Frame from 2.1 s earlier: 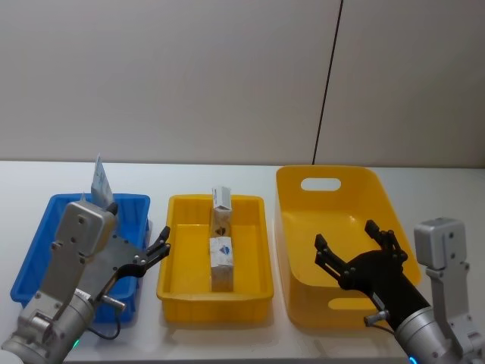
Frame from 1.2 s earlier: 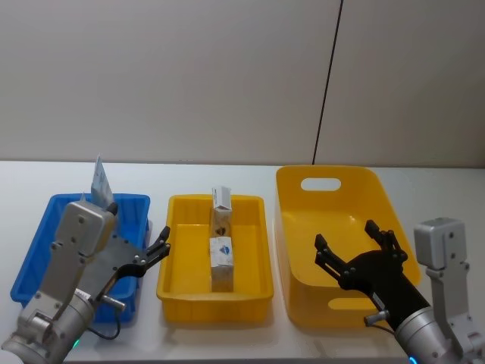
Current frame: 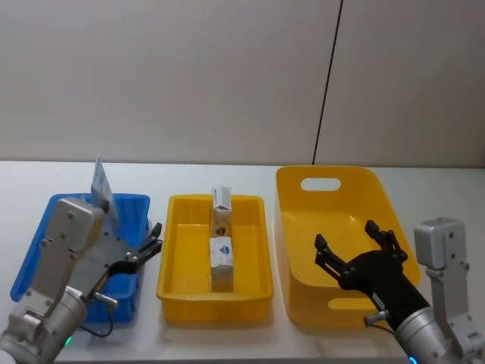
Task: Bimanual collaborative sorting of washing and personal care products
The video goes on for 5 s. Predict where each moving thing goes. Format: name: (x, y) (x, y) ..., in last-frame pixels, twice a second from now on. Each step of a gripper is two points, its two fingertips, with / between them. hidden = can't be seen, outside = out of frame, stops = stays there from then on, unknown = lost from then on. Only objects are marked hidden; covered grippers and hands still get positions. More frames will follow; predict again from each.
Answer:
blue and white cleanser tube: (88, 249) (88, 249) (88, 249) (86, 248) (84, 247) (88, 235) (99, 205) (130, 186) (160, 171) (186, 172) (212, 172)
robot's left gripper: (108, 204)/(158, 228) (81, 202)/(131, 221) (55, 204)/(105, 217) (53, 211)/(95, 217) (68, 227)/(88, 229) (76, 224)/(90, 225) (92, 183)/(104, 186) (122, 158)/(133, 162) (162, 150)/(171, 156) (207, 152)/(215, 159) (227, 153)/(234, 160)
robot's right gripper: (318, 237)/(367, 223) (318, 237)/(367, 223) (318, 238)/(367, 223) (318, 238)/(367, 223) (318, 238)/(367, 223) (318, 238)/(367, 223) (318, 237)/(367, 223) (318, 238)/(367, 223) (318, 237)/(367, 223) (315, 237)/(364, 222) (287, 231)/(333, 209)

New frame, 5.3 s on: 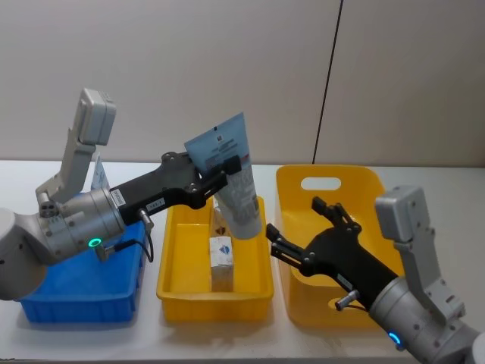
blue and white cleanser tube: (227, 173) (230, 174) (231, 174) (231, 174) (230, 175) (232, 173) (259, 166) (313, 160) (350, 176) (360, 227) (346, 260)
robot's left gripper: (232, 153)/(239, 161) (235, 153)/(241, 161) (236, 153)/(242, 161) (236, 153)/(243, 161) (235, 153)/(242, 161) (232, 146)/(251, 168) (227, 142)/(255, 173) stops
robot's right gripper: (267, 227)/(311, 200) (247, 223)/(291, 190) (239, 214)/(282, 182) (225, 206)/(264, 177) (215, 196)/(235, 180) (217, 189)/(225, 183) (244, 177)/(252, 172) (296, 167)/(303, 163) (359, 169)/(371, 166) (384, 177)/(421, 171) (390, 182)/(438, 174)

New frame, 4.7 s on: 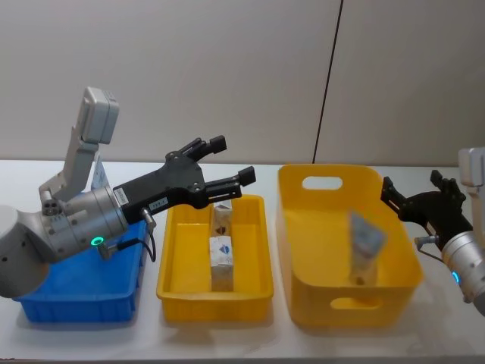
blue and white cleanser tube: (365, 247) (333, 268) (341, 275) stops
robot's left gripper: (227, 142)/(255, 173) (227, 142)/(255, 173) (216, 154)/(247, 185) (194, 173)/(230, 202) (170, 187)/(211, 215) (143, 199)/(188, 225) (119, 206)/(168, 231) stops
robot's right gripper: (386, 180)/(432, 173) (391, 182)/(440, 175) (370, 197)/(419, 188) (332, 225)/(381, 212) (318, 237)/(366, 223) (316, 237)/(364, 222) (297, 232)/(345, 217) (268, 234)/(314, 221) (243, 240)/(289, 225) (230, 244)/(276, 230) (220, 246)/(265, 234)

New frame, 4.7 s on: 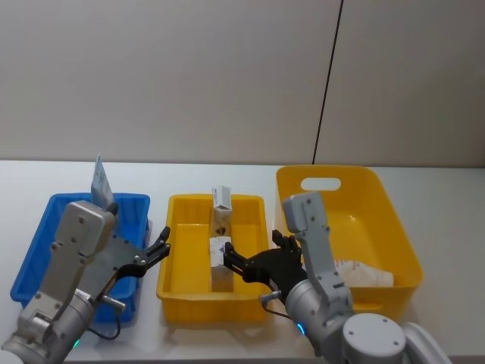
white carton with blue logo: (221, 265) (221, 265) (221, 265) (221, 265) (220, 264) (227, 254) (245, 221) (286, 185) (327, 214) (334, 255) (326, 271)
robot's right gripper: (226, 246)/(272, 233) (214, 245)/(259, 233) (199, 246)/(243, 234) (190, 254)/(232, 241) (199, 261)/(224, 253) (214, 251)/(230, 246) (228, 213)/(245, 208) (272, 170)/(290, 165) (328, 159)/(347, 156) (342, 165)/(387, 161) (345, 167)/(398, 163)

